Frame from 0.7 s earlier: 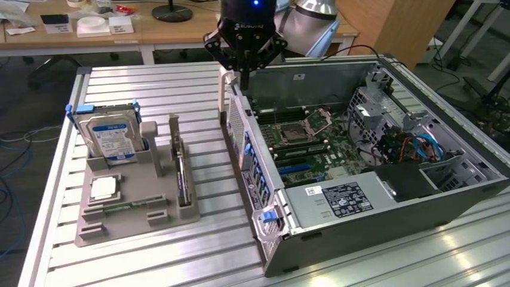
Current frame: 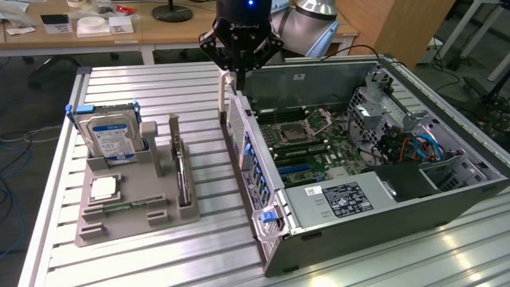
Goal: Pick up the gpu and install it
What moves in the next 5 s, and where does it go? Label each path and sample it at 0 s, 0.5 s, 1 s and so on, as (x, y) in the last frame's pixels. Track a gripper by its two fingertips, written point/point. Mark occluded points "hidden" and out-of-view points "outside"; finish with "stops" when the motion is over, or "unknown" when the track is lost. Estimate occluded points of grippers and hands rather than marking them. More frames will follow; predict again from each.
gripper: (239, 88)/(239, 88) (236, 88)/(236, 88) (234, 88)/(233, 88) (231, 88)/(231, 88) (228, 88)/(228, 88) (225, 89)/(225, 89) (221, 89)/(221, 89) (217, 90)/(217, 90) (213, 90)/(213, 90) (209, 91)/(209, 91) (205, 91)/(205, 91)

